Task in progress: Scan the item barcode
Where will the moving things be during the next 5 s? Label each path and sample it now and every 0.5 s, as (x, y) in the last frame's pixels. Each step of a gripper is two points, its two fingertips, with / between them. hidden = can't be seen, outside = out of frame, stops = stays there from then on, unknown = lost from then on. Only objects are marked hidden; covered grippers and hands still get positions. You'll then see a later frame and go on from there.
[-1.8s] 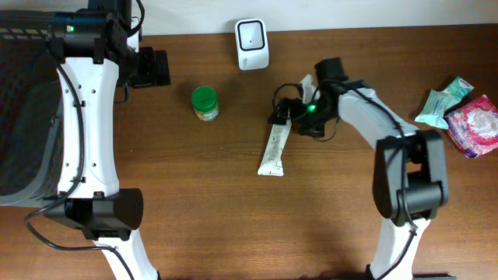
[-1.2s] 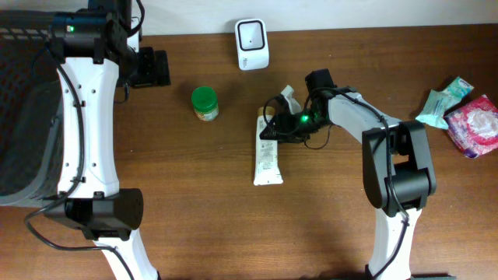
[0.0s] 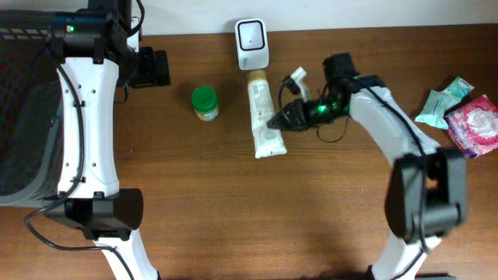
white tube with gold cap: (264, 116) (259, 152) (256, 180) (258, 178) (277, 165) (288, 158) (293, 155) (281, 128) (271, 80) (269, 77) (264, 79)
robot's right gripper: (269, 125)/(269, 125) (280, 116)/(280, 116) (244, 173)/(257, 161) (232, 185)/(245, 173) (260, 157)/(274, 148) (277, 151)/(291, 146) (291, 158)/(299, 157) (276, 149)/(277, 149) (264, 84)/(264, 84) (260, 87)/(260, 87) (258, 88)/(258, 88)

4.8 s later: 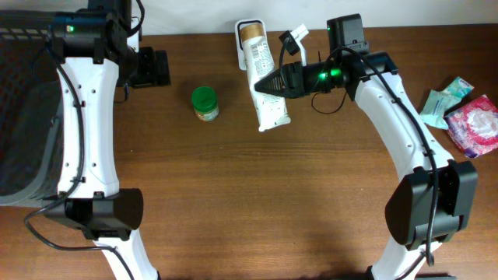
white tube with gold cap: (264, 79) (264, 80) (271, 90) (292, 130) (281, 140) (265, 145) (263, 145) (259, 143) (254, 92) (253, 58) (257, 56)
robot's right gripper: (257, 88)/(258, 88) (258, 88)/(258, 88) (267, 95)/(268, 95) (296, 136)/(296, 136) (276, 149)/(282, 146) (266, 131)/(288, 125) (259, 143)/(278, 141) (256, 150)/(267, 149) (256, 94)/(256, 94) (258, 47)/(258, 47) (256, 57)/(256, 57)

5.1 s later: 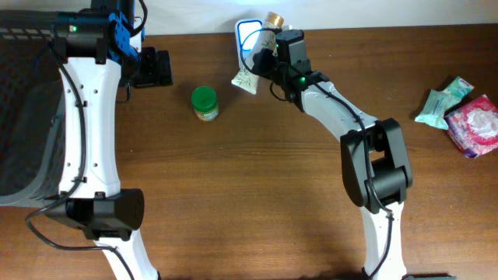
white tube with gold cap: (258, 55) (273, 48) (432, 89) (426, 97) stops
small jar with green lid: (205, 103) (205, 103) (205, 103) (205, 103) (205, 103) (205, 103) (207, 103) (209, 103) (231, 117) (248, 129) (252, 132)
robot's right gripper: (256, 58)/(256, 58) (273, 49)/(273, 49) (431, 82)/(434, 84) (401, 64)/(417, 75) (281, 67)/(309, 71) (230, 72)/(262, 68) (193, 95)/(222, 88) (184, 105)/(214, 95) (212, 115)/(233, 108) (241, 143)/(273, 132) (233, 128)/(268, 132)

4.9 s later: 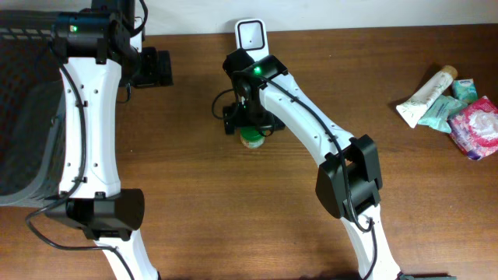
small jar with green lid: (251, 132) (252, 133) (253, 134) (255, 137) (258, 140) (260, 142) (263, 141) (266, 137) (270, 134) stops
robot's right gripper: (232, 133)/(267, 130) (240, 120)/(269, 139) (245, 123)/(268, 145) (245, 136)/(270, 137) (238, 128)/(271, 141) (253, 130)/(273, 152) (255, 137)/(270, 148) (253, 142)/(282, 125) (261, 120)/(290, 137) (262, 124)/(280, 141) (257, 140)/(285, 137)

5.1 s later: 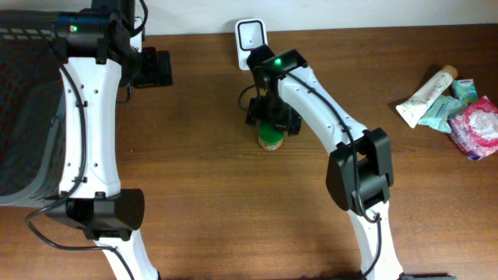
small jar with green lid: (271, 133) (271, 133) (271, 133) (270, 131) (268, 130) (268, 130) (268, 130) (268, 130) (268, 131) (270, 110) (273, 76)
robot's right gripper: (256, 127)/(286, 134) (266, 115)/(282, 142) (269, 126)/(277, 145) (255, 128)/(282, 128) (254, 126)/(288, 129) (252, 130)/(286, 132) (255, 126)/(285, 132) (253, 125)/(281, 134) (254, 129)/(279, 136) (249, 134)/(267, 141) (270, 65)/(274, 86)

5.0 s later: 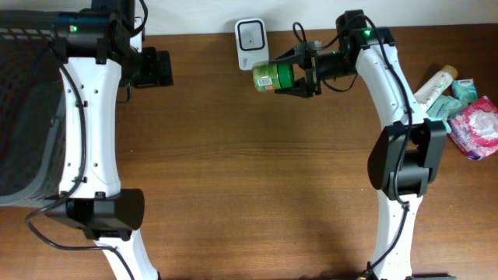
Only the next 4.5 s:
small jar with green lid: (273, 76) (271, 76) hidden (266, 30) (289, 79) (297, 87) (292, 77) (286, 54) (279, 37) (274, 29)
robot's right gripper: (270, 65)/(274, 86) (268, 65)/(273, 86) (248, 22)/(269, 29) (249, 20)/(270, 24) (329, 39)/(354, 48) (287, 79)/(311, 61) (287, 95)/(304, 82) (283, 87)/(296, 81) (244, 46)/(259, 36) (248, 40)/(266, 33)

